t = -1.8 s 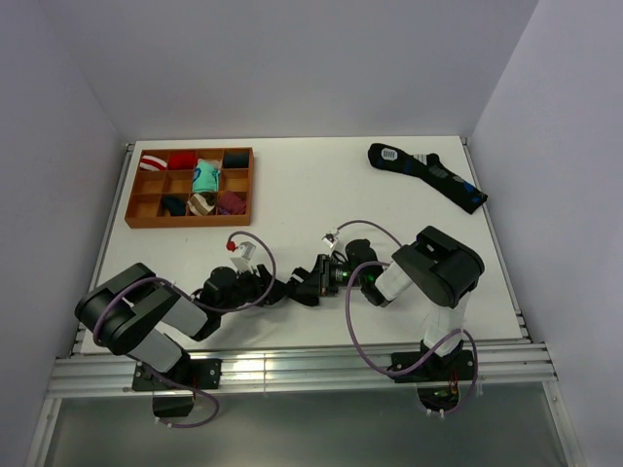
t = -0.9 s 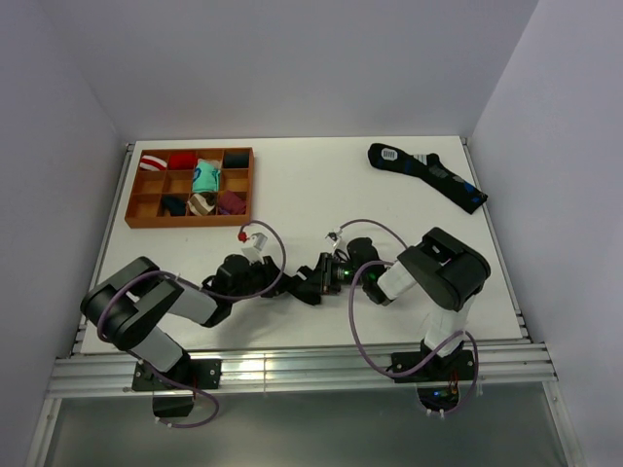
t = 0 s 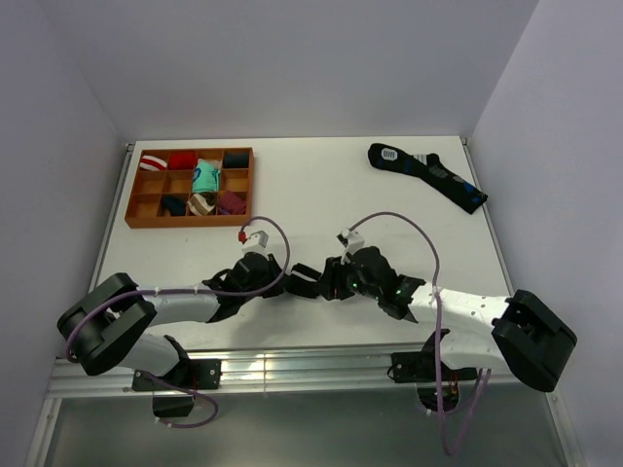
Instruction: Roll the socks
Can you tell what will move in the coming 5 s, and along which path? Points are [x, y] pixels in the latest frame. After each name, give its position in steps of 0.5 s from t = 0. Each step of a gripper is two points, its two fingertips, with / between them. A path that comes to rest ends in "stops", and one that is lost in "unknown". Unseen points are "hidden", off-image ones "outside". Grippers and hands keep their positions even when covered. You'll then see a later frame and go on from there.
black sock with white stripes: [301, 281] [300, 281] [300, 281] [299, 282] [299, 282] [299, 282] [298, 281] [296, 279] [292, 281] [287, 285] [285, 285]
robot's left gripper: [288, 281]/[291, 280] [287, 280]/[290, 279] [287, 280]/[291, 279] [285, 280]/[289, 279] [286, 279]/[290, 278] [287, 279]/[291, 278] [289, 276]/[292, 275] [288, 274]/[291, 273] [284, 272]/[287, 271] [272, 279]/[275, 278] [266, 279]/[273, 276]
robot's right gripper: [314, 285]/[325, 281] [302, 293]/[313, 286] [291, 289]/[302, 280] [295, 293]/[305, 283] [294, 292]/[304, 284] [296, 292]/[306, 284] [295, 291]/[307, 283] [293, 289]/[304, 281] [292, 285]/[297, 282] [285, 290]/[289, 287] [284, 291]/[288, 289]

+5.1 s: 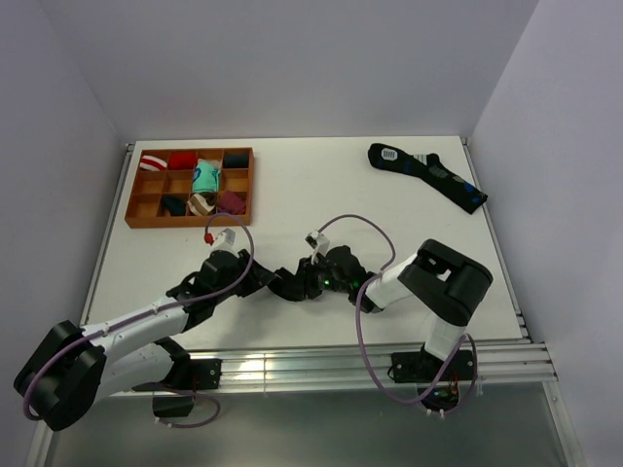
robot's left gripper: [266, 277]/[273, 274] [266, 281]/[273, 278] [262, 287]/[269, 284] [261, 290]/[273, 285] [268, 288]/[280, 282] [270, 286]/[280, 279] [274, 282]/[281, 277] [279, 278]/[286, 274] [282, 278]/[290, 275] stops
robot's right gripper: [284, 291]/[288, 289] [285, 290]/[289, 289] [286, 291]/[289, 290] [286, 291]/[289, 291] [286, 291]/[289, 291] [286, 291]/[289, 291] [286, 291]/[289, 291] [288, 287]/[293, 287] [296, 288]/[306, 287] [312, 286]/[324, 283] [293, 293]/[307, 284]

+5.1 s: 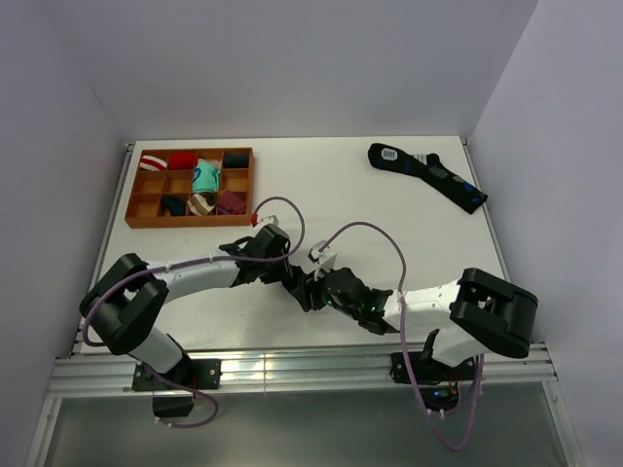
black sock with white stripes: [295, 281] [293, 281] [290, 281] [287, 280] [282, 280] [280, 279] [283, 279] [281, 282] stops
robot's left gripper: [284, 277]/[292, 275] [285, 278]/[293, 276] [286, 278]/[294, 276] [286, 279]/[294, 277] [283, 279]/[291, 277] [280, 280]/[288, 278] [279, 280]/[287, 278] [273, 280]/[283, 277] [266, 275]/[282, 269] [260, 281]/[274, 273] [266, 282]/[279, 273]
robot's right gripper: [291, 291]/[305, 282] [285, 287]/[299, 277] [282, 289]/[295, 278] [281, 288]/[294, 278] [279, 289]/[292, 279] [280, 287]/[290, 280] [280, 287]/[289, 280] [276, 288]/[285, 282] [272, 286]/[280, 282] stops

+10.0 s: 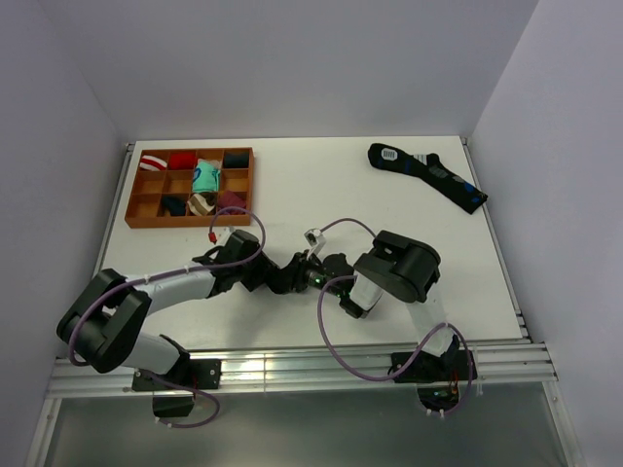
black sock with white stripes: [278, 280] [277, 281] [276, 282] [276, 282] [279, 279] [283, 274] [288, 272] [292, 272] [296, 275] [289, 276] [275, 279]
robot's left gripper: [266, 279]/[277, 267] [263, 280]/[275, 268] [258, 283]/[271, 269] [263, 282]/[275, 269] [269, 276]/[279, 267] [274, 272]/[282, 264] [280, 268]/[288, 261] [287, 269]/[294, 263] [291, 272]/[297, 266] [285, 274]/[292, 268] [271, 274]/[278, 269]
robot's right gripper: [270, 281]/[275, 280] [269, 282]/[274, 280] [269, 283]/[274, 282] [269, 283]/[273, 282] [272, 279]/[277, 278] [275, 274]/[280, 273] [279, 270]/[287, 269] [283, 274]/[295, 271] [295, 286]/[310, 282] [320, 287]/[339, 286] [331, 286]/[352, 285]

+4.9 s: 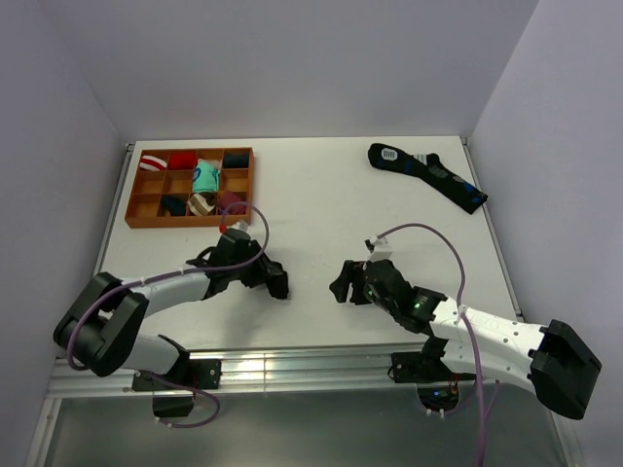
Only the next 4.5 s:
black sock with white stripes: [277, 281] [237, 243] [182, 193] [163, 191] [151, 196] [146, 202] [144, 203] [140, 199] stops
robot's left gripper: [273, 276]/[280, 271] [245, 230]/[252, 224] [177, 189]/[181, 182] [153, 183]/[155, 176] [144, 193]/[146, 185] [140, 200]/[142, 193] [134, 205]/[138, 197] stops
robot's right gripper: [331, 285]/[352, 284] [325, 283]/[345, 281] [320, 287]/[340, 282] [316, 292]/[335, 285] stops

